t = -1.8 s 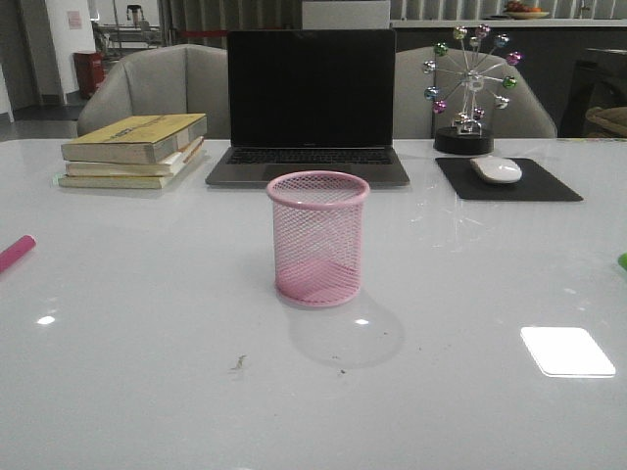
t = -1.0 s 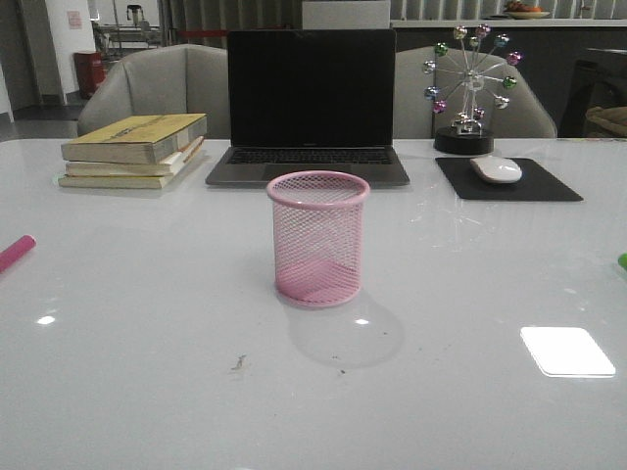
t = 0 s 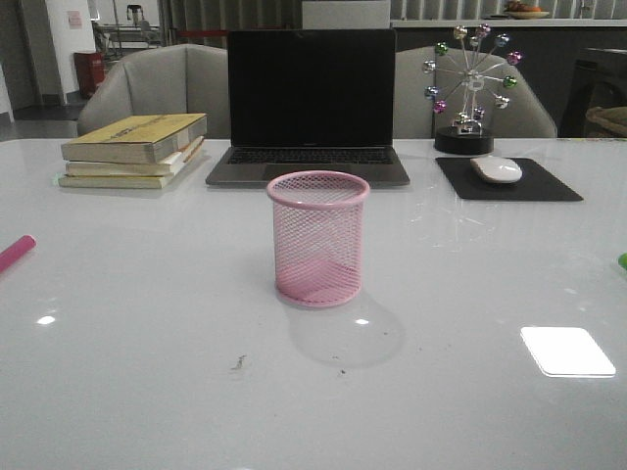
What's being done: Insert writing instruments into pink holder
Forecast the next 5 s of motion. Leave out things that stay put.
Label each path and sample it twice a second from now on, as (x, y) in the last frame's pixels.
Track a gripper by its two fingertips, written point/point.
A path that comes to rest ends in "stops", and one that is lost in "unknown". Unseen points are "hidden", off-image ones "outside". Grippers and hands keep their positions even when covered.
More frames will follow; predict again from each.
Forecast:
green marker pen: (624, 261) (624, 261) (624, 261) (624, 261) (624, 261) (624, 261) hidden (606, 132) (432, 71) (329, 126) (312, 200)
robot's right gripper: outside outside outside outside outside (614, 274)/outside outside (597, 142)/outside outside (312, 59)/(341, 60) (280, 145)/(326, 137)

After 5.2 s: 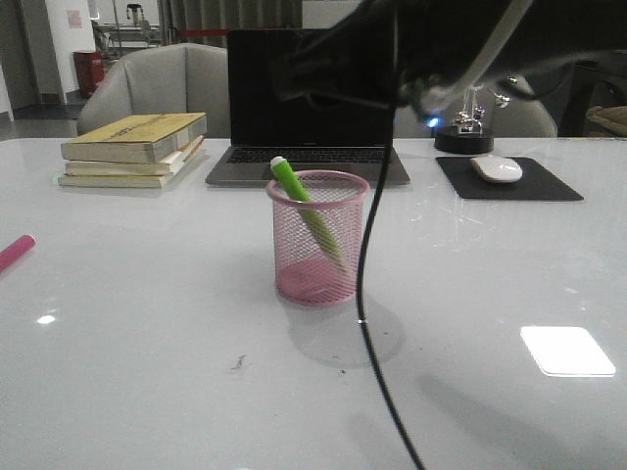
pink marker pen: (12, 256) (12, 256) (12, 256) (12, 256) (12, 256) (12, 256) (12, 256) (10, 256) (5, 245) (8, 188) (105, 122)
robot's left gripper: outside outside outside outside outside outside outside/(38, 249) outside/(32, 251) (2, 250)/(22, 251) (14, 174)/(34, 175) (103, 80)/(123, 81)
robot's right gripper: (292, 88)/(344, 83) (526, 41)/(586, 37) outside outside stops

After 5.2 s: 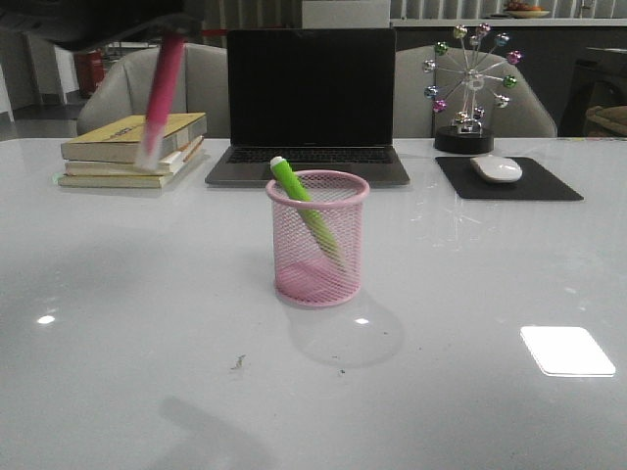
pink marker pen: (163, 95) (296, 88) (310, 139) (324, 191) (333, 222) stops
robot's left gripper: (177, 27)/(198, 27) (311, 6)/(334, 5) (338, 102)/(358, 103) (329, 118)/(369, 121) (226, 17)/(269, 20) outside outside outside outside outside outside

